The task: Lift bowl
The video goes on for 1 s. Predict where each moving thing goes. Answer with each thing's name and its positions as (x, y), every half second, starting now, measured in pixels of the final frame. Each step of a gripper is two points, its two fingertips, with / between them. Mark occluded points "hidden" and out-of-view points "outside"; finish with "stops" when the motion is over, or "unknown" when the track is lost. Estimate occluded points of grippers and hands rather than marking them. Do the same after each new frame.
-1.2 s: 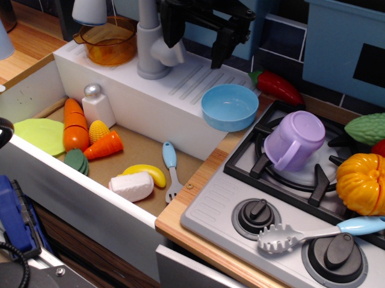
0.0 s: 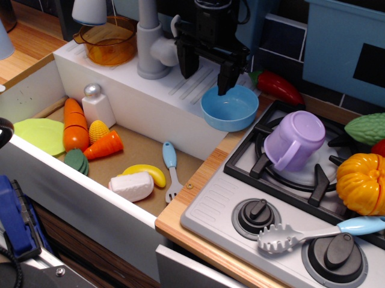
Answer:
black robot gripper: (186, 77)/(221, 94) (186, 94)/(219, 111) (191, 103)/(210, 112)

